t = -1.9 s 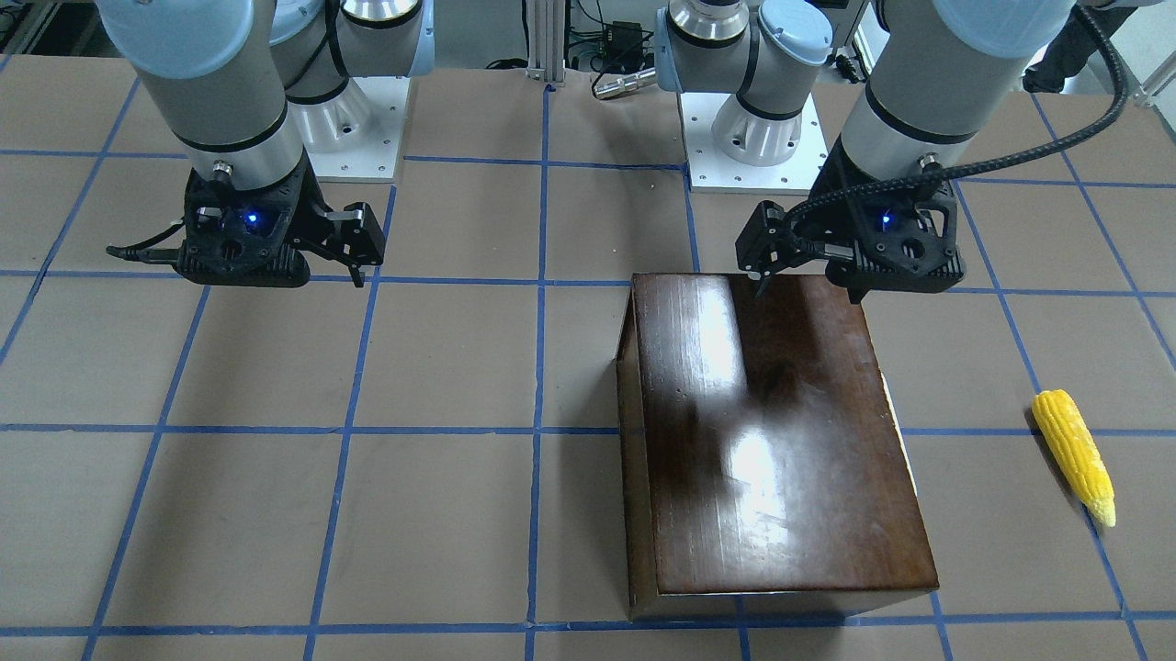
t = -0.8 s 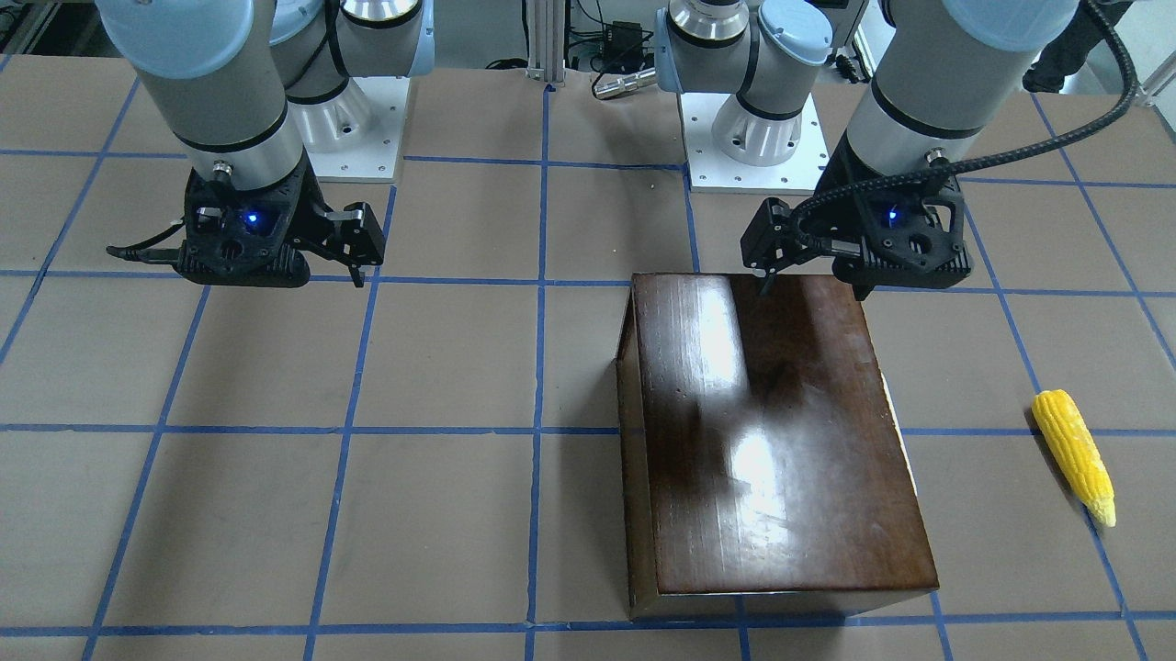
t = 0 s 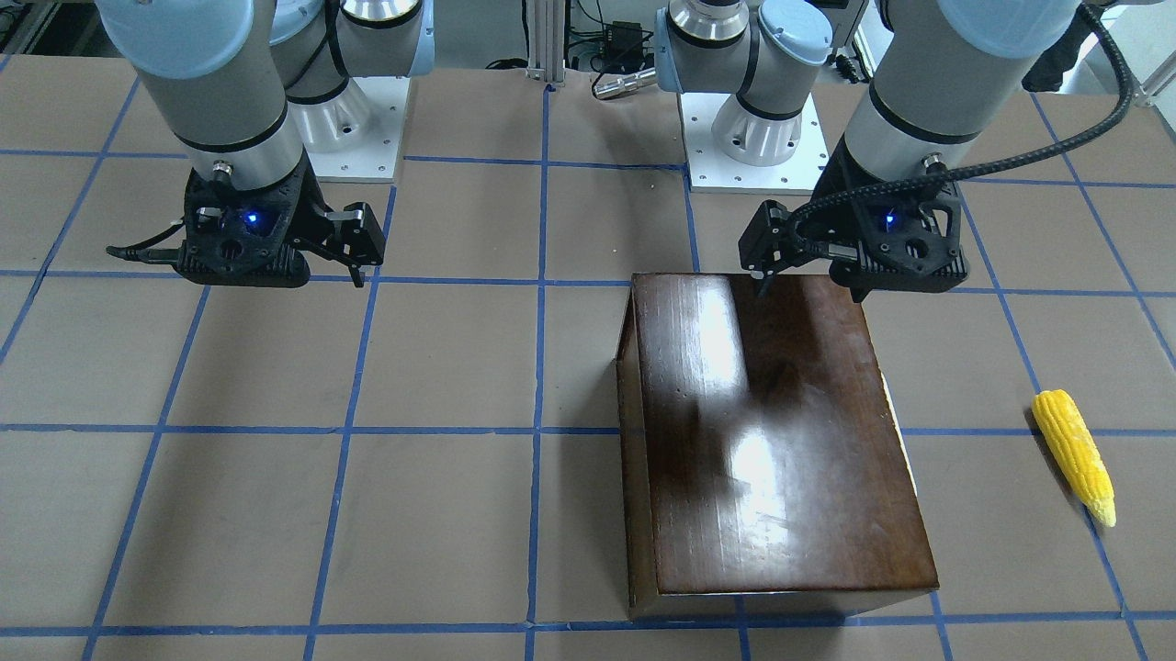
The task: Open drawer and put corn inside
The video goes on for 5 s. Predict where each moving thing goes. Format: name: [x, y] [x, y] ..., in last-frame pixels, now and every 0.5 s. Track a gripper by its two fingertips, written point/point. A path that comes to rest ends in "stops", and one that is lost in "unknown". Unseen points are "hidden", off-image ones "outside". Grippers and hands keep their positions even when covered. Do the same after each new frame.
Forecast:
robot's left gripper: [847, 297]/[759, 293] [844, 301]/[755, 296] [843, 298]/[754, 293] [858, 295]/[769, 292] [949, 319]/[865, 316] [1030, 337]/[952, 335] [1047, 395]/[972, 385] [1009, 434]/[941, 422] [980, 436]/[917, 424] [961, 435]/[901, 422] [946, 434]/[888, 421]

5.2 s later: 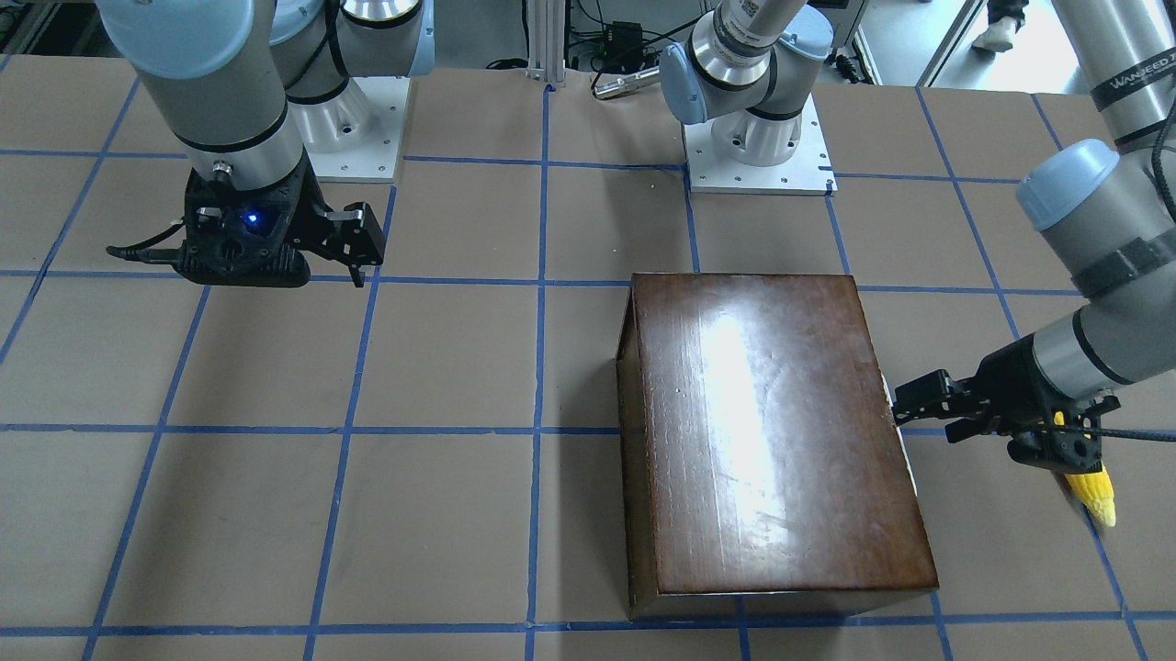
wooden drawer with white handle: [889, 435] [889, 435] [890, 435] [895, 435] [899, 435] [904, 435] [910, 436] [916, 436] stops
robot's left gripper: [942, 435]/[884, 422] [934, 438]/[878, 425] [936, 440]/[880, 428] [946, 442]/[889, 430] [959, 442]/[902, 431] [973, 440]/[916, 430] [983, 438]/[927, 428] [999, 436]/[942, 426] [1011, 436]/[952, 427] [1016, 434]/[957, 426] [1019, 428]/[960, 421]

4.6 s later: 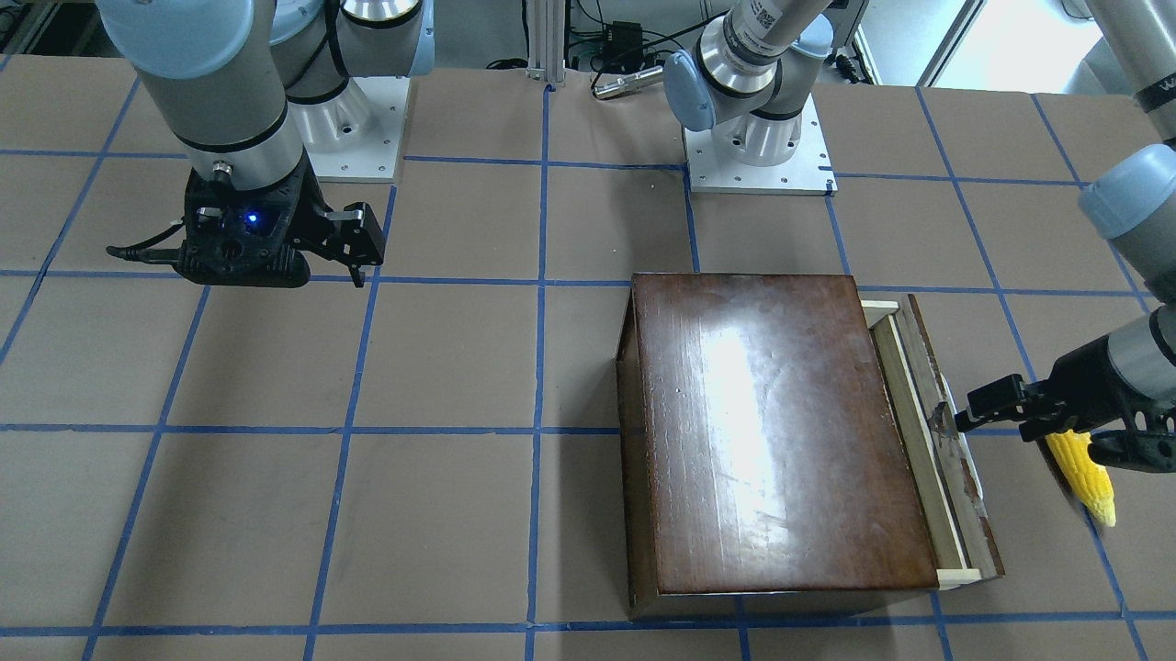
robot's left gripper: [1017, 434]/[958, 425] [1018, 427]/[959, 420] [996, 428]/[939, 421] [995, 431]/[939, 424] [996, 435]/[940, 428] [1005, 441]/[948, 433] [1012, 441]/[955, 432] [1038, 441]/[979, 431] [1072, 434]/[1010, 426] [1162, 421]/[1098, 422] [1143, 433]/[1085, 438]

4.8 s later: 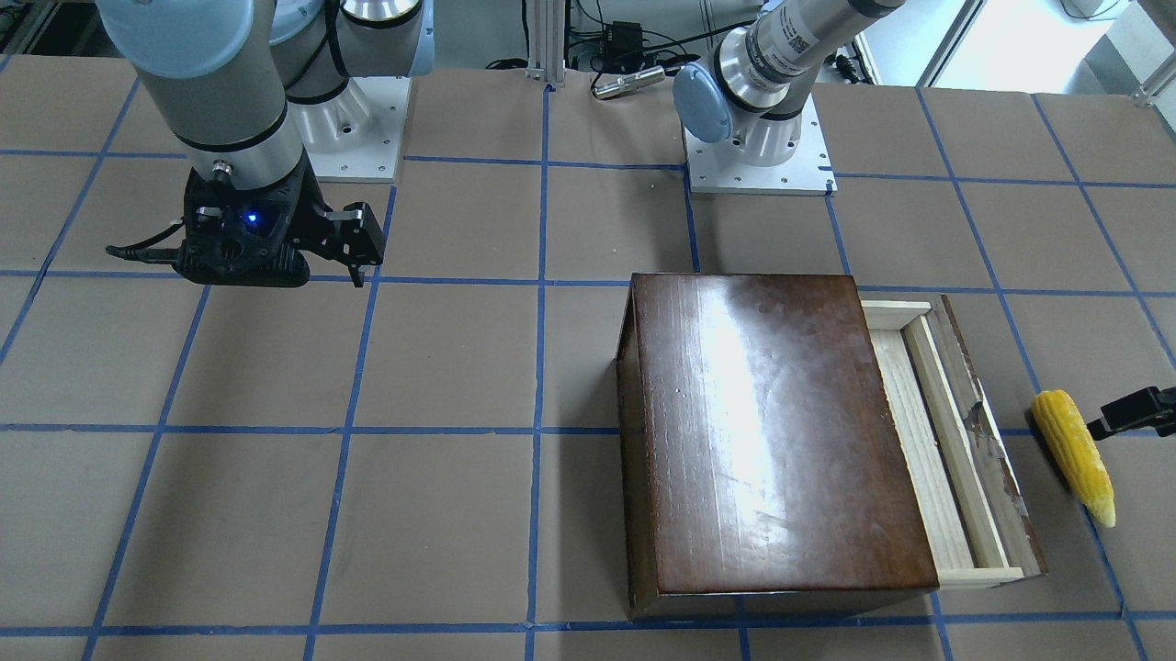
yellow corn cob: [1073, 454] [1073, 454] [1073, 455] [1073, 455] [1098, 437] [1124, 418] [1091, 411] [994, 419] [963, 432] [945, 446] [928, 459]
robot's left gripper: [1153, 429]/[1093, 433] [1127, 433]/[1071, 442] [1110, 451]/[1056, 461] [1092, 460]/[1057, 467] [1120, 471]/[1095, 475] [1163, 444]/[1136, 445] [1116, 418]/[1095, 418] [998, 429]/[978, 429] [955, 447]/[937, 447] [934, 457]/[915, 457] [966, 447]/[908, 447]

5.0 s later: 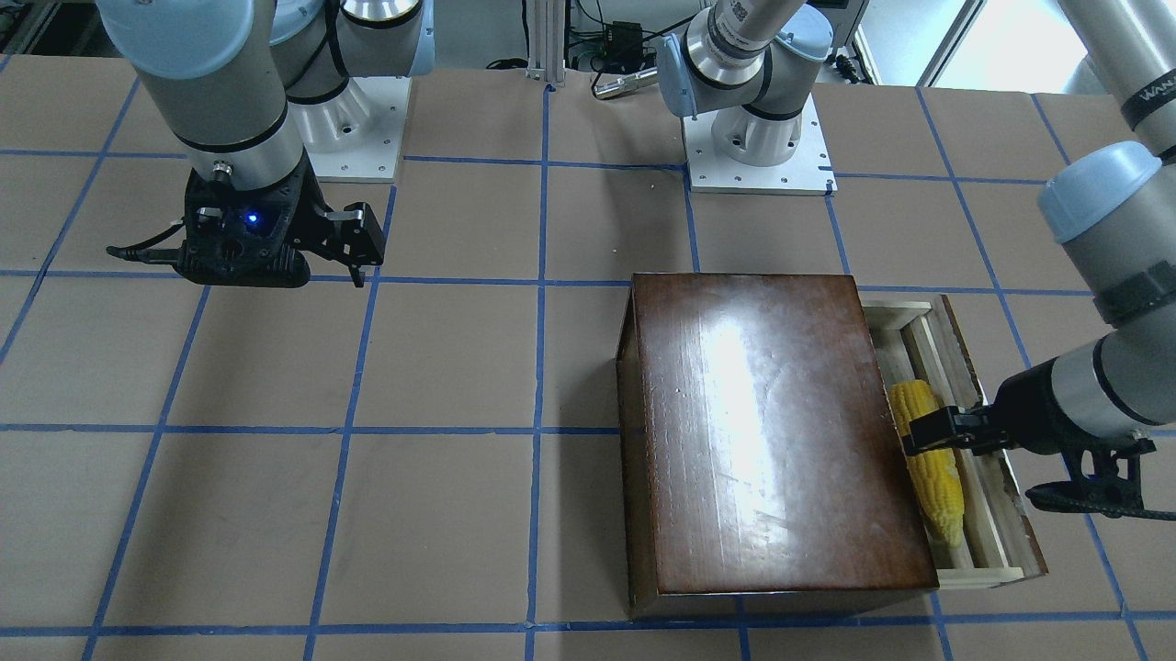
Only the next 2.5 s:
robot's left gripper: [962, 447]/[908, 448] [1000, 429]/[926, 429] [984, 380]/[892, 371] [885, 341]/[792, 330] [842, 300]/[752, 292] [835, 279]/[748, 272]

